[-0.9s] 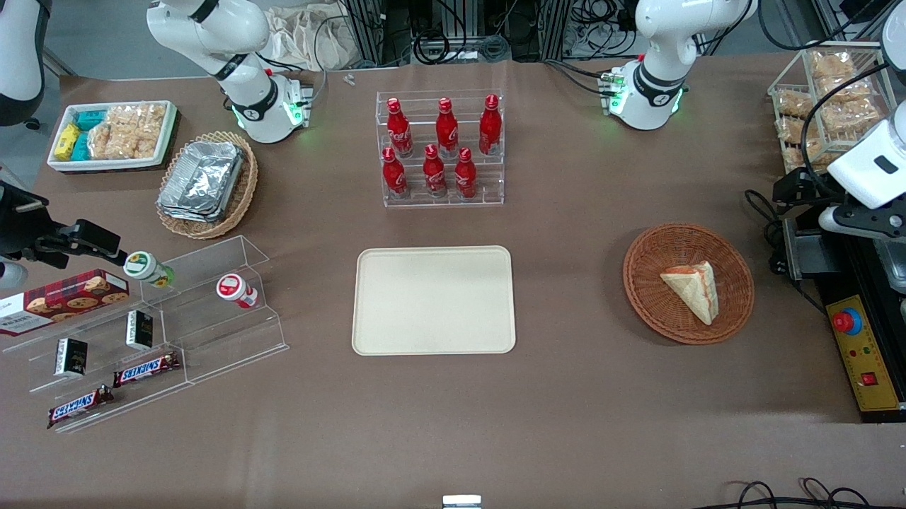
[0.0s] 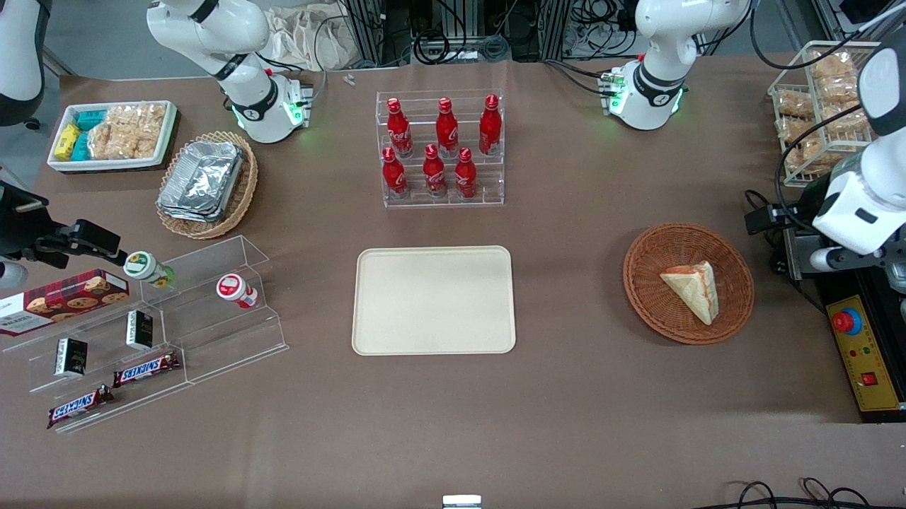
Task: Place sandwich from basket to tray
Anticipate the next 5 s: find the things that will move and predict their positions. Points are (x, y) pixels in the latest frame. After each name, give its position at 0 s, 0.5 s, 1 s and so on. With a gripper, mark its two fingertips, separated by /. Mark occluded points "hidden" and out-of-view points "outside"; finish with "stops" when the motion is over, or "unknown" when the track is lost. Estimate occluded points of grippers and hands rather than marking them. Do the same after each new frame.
triangular sandwich: (694, 290) (694, 290) (694, 290) (694, 290) (694, 290) (696, 287) (704, 277) (712, 268) (669, 272) (582, 288) (494, 304)
right gripper: (807, 246)/(804, 266) (766, 263)/(761, 283) (737, 270)/(733, 290) (718, 275)/(713, 295) (712, 278)/(707, 299) (710, 277)/(705, 298) (720, 267)/(713, 287) (729, 258)/(722, 275) (681, 265)/(679, 278) (583, 287)/(591, 293) (486, 308)/(503, 309)

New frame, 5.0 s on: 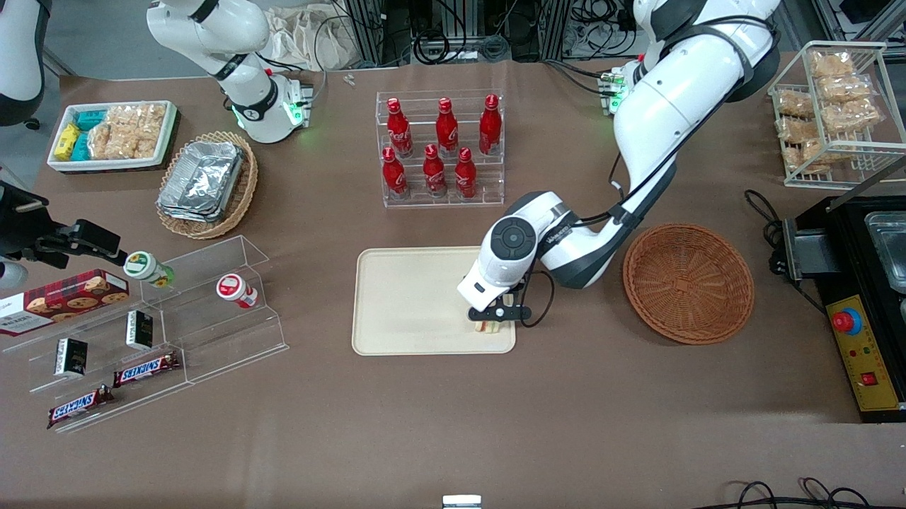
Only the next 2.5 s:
right gripper: (480, 310)/(498, 310) (478, 309)/(500, 309) (509, 304)/(534, 305) (577, 295)/(602, 300) (665, 292)/(674, 307) (742, 290)/(738, 312)

